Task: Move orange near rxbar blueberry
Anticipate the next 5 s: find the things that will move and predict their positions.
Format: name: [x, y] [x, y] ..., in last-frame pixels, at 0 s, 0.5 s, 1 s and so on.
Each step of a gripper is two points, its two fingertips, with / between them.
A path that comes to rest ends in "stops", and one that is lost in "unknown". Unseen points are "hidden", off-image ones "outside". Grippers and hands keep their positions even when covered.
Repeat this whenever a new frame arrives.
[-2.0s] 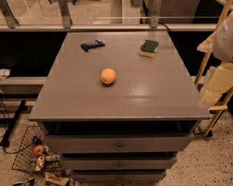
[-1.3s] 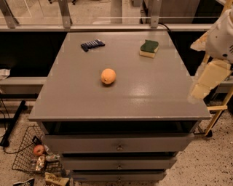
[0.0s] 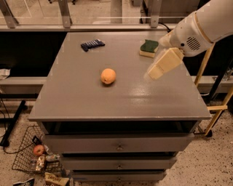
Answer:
orange: [108, 76] [108, 76] [108, 76] [108, 76] [108, 76] [108, 77] [107, 78] [108, 76] [109, 71] [110, 62] [107, 43]
robot gripper: [146, 78]/[153, 61] [127, 86]/[135, 68] [102, 91]/[111, 72] [93, 90]/[102, 70] [93, 89]/[102, 70] [94, 88]/[102, 71] [97, 84]/[102, 75] [99, 80]/[102, 73] [100, 75]/[104, 68] [101, 65]/[104, 58] [99, 46]/[103, 40]

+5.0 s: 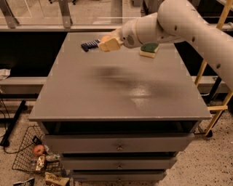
orange: [107, 43] [106, 29] [106, 24] [103, 27] [98, 33] [96, 38] [98, 41] [99, 43] [99, 44] stops
robot gripper: [99, 46]/[103, 40] [97, 32]/[100, 26] [98, 27]/[100, 21] [95, 30]/[98, 24] [89, 34]/[92, 29] [87, 39]/[91, 35] [89, 42]/[93, 39] [90, 43]/[94, 39] [91, 44]/[94, 40] stops

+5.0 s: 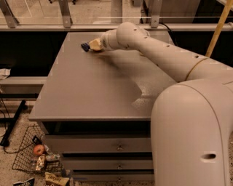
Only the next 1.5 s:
robot gripper: [89, 45]/[93, 41] [85, 47]/[92, 40] [83, 49]/[93, 39] [84, 49]/[94, 39]

